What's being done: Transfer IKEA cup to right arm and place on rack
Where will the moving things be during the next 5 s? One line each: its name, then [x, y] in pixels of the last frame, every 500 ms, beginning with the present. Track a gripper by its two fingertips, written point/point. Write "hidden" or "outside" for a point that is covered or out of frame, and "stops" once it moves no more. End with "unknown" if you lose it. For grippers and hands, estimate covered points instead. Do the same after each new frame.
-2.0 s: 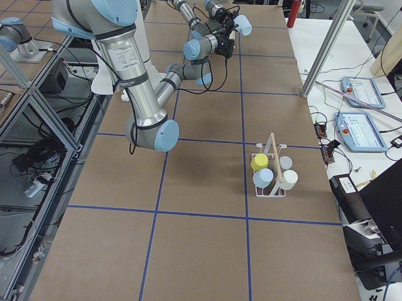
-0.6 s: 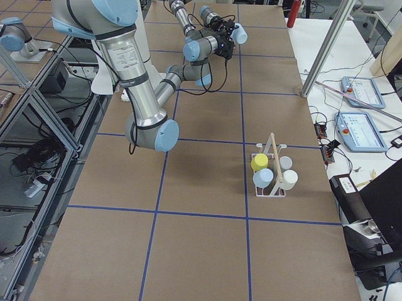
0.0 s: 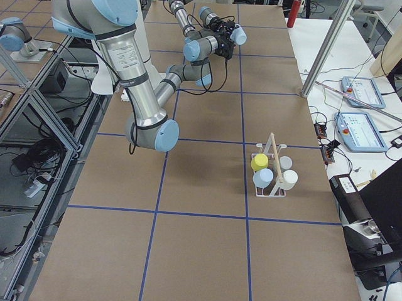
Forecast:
light blue cup: [238, 35] [238, 35] [238, 36] [239, 37] [246, 45] [254, 54] [262, 63] [273, 75] [275, 91] [271, 107] [268, 124]
robot's left gripper: [232, 37]/[232, 37] [231, 37]/[231, 37] [231, 37]/[231, 37] [230, 39]/[232, 36] [226, 43]/[235, 30] [226, 43]/[235, 27] [236, 41]/[242, 26] [240, 38]/[244, 28] [241, 30]/[242, 24] [240, 23]/[241, 20] [239, 23]/[240, 19]
robot's right gripper: [239, 27]/[235, 44] [240, 27]/[236, 44] [240, 27]/[237, 44] [242, 30]/[239, 42] [244, 30]/[241, 42] [253, 35]/[251, 48] [264, 53]/[262, 67] [277, 69]/[275, 82] [278, 94]/[277, 105] [274, 118]/[272, 127] [271, 122]/[270, 131]

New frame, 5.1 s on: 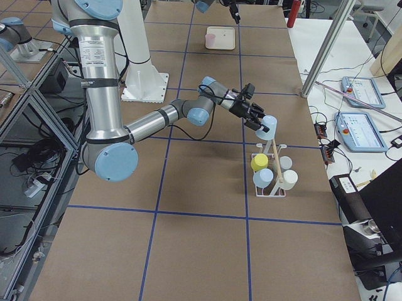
light blue cup: [267, 127] [264, 131] [261, 135] [260, 138] [259, 140] [258, 143] [258, 146] stops
robot's left gripper: [239, 23]/[240, 19] [238, 22]/[239, 19] [238, 22]/[239, 19] [238, 22]/[239, 19] [238, 22]/[238, 19] [238, 22]/[238, 19] [238, 22]/[239, 19] [237, 22]/[238, 19] [234, 21]/[234, 22] [227, 21]/[225, 24] [221, 23]/[219, 28]
robot's right gripper: [271, 122]/[269, 131] [266, 126]/[265, 135] [264, 130]/[263, 139] [263, 132]/[262, 140] [262, 134]/[261, 142] [261, 138]/[260, 146] [260, 136]/[259, 147] [258, 127]/[257, 139] [253, 106]/[253, 119] [250, 87]/[250, 102] [247, 72]/[245, 89]

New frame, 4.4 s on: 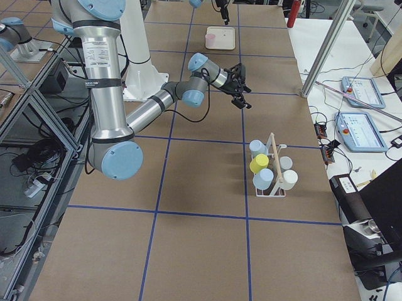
pink cup: [210, 41] [210, 41] [210, 41] [210, 41] [210, 41] [210, 41] [210, 41] [210, 40] [210, 36] [218, 30] [234, 21]
robot's left gripper: [229, 21]/[227, 24] [223, 22]/[220, 26] [216, 28]/[213, 33] [215, 29]/[212, 34] [214, 31]/[212, 35] [213, 32]/[211, 36] [212, 35]/[211, 36] [212, 35]/[211, 36] [211, 33]/[211, 33] [217, 21]/[217, 21] [232, 16]/[233, 16]
robot's right gripper: [250, 91]/[250, 106] [248, 74]/[246, 91] [246, 69]/[244, 86] [246, 69]/[244, 86] [245, 70]/[243, 87] [245, 71]/[243, 87] [245, 71]/[243, 87] [245, 71]/[243, 87] [245, 70]/[243, 87] [245, 67]/[243, 84] [247, 57]/[244, 75]

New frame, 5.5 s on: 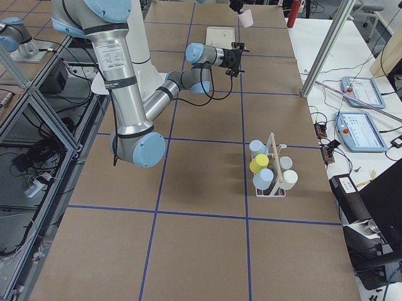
pink cup: [246, 18] [248, 15] [246, 14] [241, 17] [238, 21] [239, 32] [239, 36] [239, 40] [238, 42] stops
robot's left gripper: [243, 15]/[243, 15] [246, 17]/[247, 17] [241, 14]/[241, 14] [233, 20]/[233, 20] [233, 25]/[233, 24] [234, 35]/[234, 34] [236, 40]/[236, 39] [233, 43]/[233, 42] [231, 45]/[231, 44] [228, 47]/[229, 46] [228, 47]/[228, 46]
robot's right gripper: [248, 52]/[244, 71] [245, 45]/[241, 63] [243, 35]/[239, 53] [241, 28]/[237, 46] [240, 31]/[237, 48] [240, 34]/[236, 50] stops

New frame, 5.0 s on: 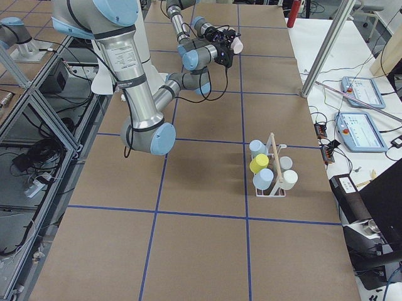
pink cup: [236, 45] [239, 44] [243, 44] [246, 43] [264, 62] [284, 83] [294, 97] [298, 108] [296, 124] [293, 137] [291, 140]
robot's left gripper: [228, 47]/[228, 46] [226, 48]/[229, 43] [222, 51]/[231, 35] [222, 50]/[231, 34] [225, 49]/[231, 32] [231, 48]/[234, 33] [236, 43]/[237, 32] [239, 35]/[239, 28] [239, 31]/[239, 26] stops
robot's right gripper: [240, 35]/[237, 52] [241, 36]/[239, 49] [242, 36]/[240, 49] [255, 38]/[253, 51] [279, 58]/[277, 72] [296, 76]/[293, 90] [302, 92]/[299, 104] [308, 100]/[305, 110] [304, 119]/[301, 130] [302, 130]/[299, 140] [301, 135]/[297, 145]

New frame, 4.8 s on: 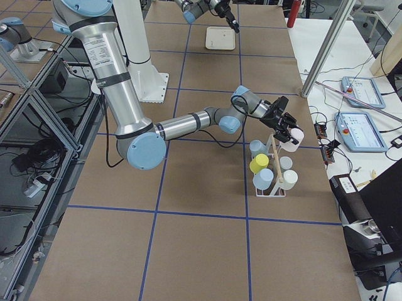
pink cup: [292, 140] [290, 141] [287, 143] [284, 145] [284, 146] stops
robot's left gripper: [239, 31]/[238, 26] [239, 31]/[238, 26] [239, 30]/[238, 25] [238, 31]/[238, 26] [238, 31]/[238, 26] [238, 31]/[238, 26] [239, 28]/[239, 23] [245, 14]/[243, 12] [247, 4]/[243, 7] outside/[243, 4] outside/[240, 1]
robot's right gripper: [301, 133]/[298, 143] [299, 136]/[295, 145] [295, 136]/[292, 146] [292, 139]/[289, 149] [291, 140]/[287, 149] [290, 136]/[285, 149] [292, 128]/[288, 141] [295, 114]/[293, 126] [287, 121]/[289, 132] [263, 132]/[268, 148] [243, 140]/[249, 160]

